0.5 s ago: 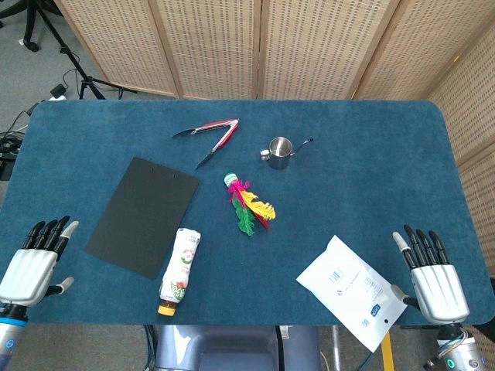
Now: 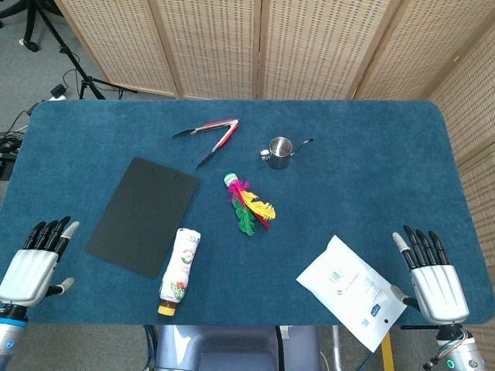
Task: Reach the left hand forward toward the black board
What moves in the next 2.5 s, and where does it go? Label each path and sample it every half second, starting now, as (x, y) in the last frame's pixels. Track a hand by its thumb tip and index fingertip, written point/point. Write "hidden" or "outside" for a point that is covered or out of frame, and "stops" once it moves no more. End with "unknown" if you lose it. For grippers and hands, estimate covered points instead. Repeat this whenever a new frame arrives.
left robot hand: (72, 279)/(77, 223) (73, 280)/(79, 223) (74, 277)/(80, 224) (90, 242)/(105, 207) (114, 230)/(132, 205) (122, 230)/(139, 209)

